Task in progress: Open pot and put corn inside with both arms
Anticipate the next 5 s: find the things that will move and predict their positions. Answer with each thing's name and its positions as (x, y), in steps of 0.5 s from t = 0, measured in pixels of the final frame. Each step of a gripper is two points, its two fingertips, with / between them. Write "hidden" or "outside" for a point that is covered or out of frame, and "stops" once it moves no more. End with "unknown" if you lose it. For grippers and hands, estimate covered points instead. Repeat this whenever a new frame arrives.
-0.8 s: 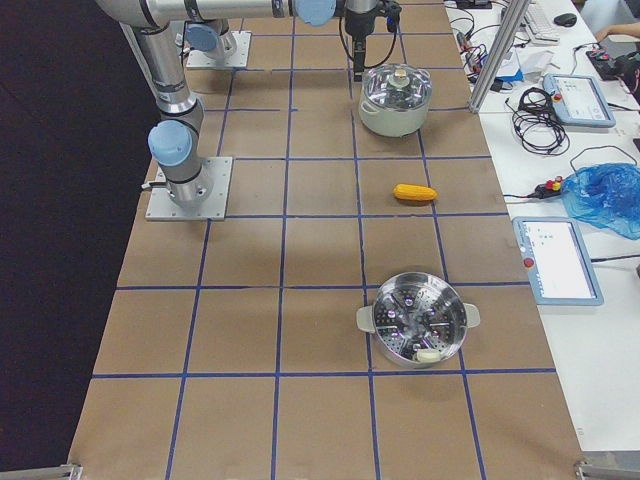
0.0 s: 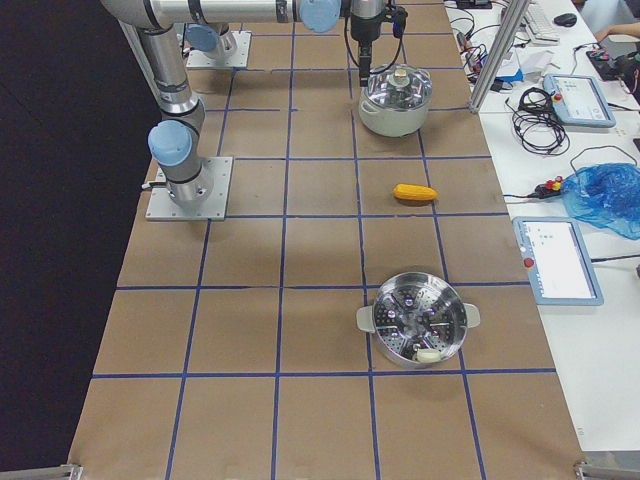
yellow corn cob: (415, 193) (415, 193) (415, 193) (415, 193) (415, 193) (416, 192) (416, 191) (418, 168) (421, 137) (427, 94) (417, 95)
glass pot lid: (397, 85) (397, 85) (397, 85) (397, 85) (397, 85) (397, 85) (397, 85) (395, 57) (394, 33) hidden hidden
right gripper: (364, 86)/(364, 79) (384, 131)/(385, 122) (401, 168)/(402, 156) (410, 189)/(410, 176) (415, 200)/(415, 187) (416, 199)/(416, 186) (416, 197)/(416, 186) (417, 175)/(416, 164) (419, 144)/(418, 134) (427, 101)/(425, 91) (418, 101)/(416, 92)
left gripper: outside outside (391, 42)/(390, 35) (395, 65)/(395, 57) (398, 78)/(397, 71) (398, 80)/(398, 72) (398, 81)/(398, 74) (396, 52)/(396, 46) (395, 28)/(395, 22) outside outside

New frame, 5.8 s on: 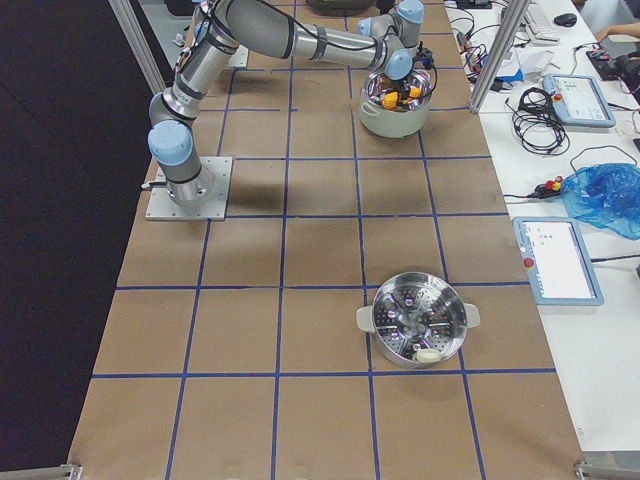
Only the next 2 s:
right gripper: (404, 102)/(401, 93) (400, 88)/(397, 79) (391, 78)/(390, 69) (375, 77)/(374, 68) (359, 76)/(358, 68)

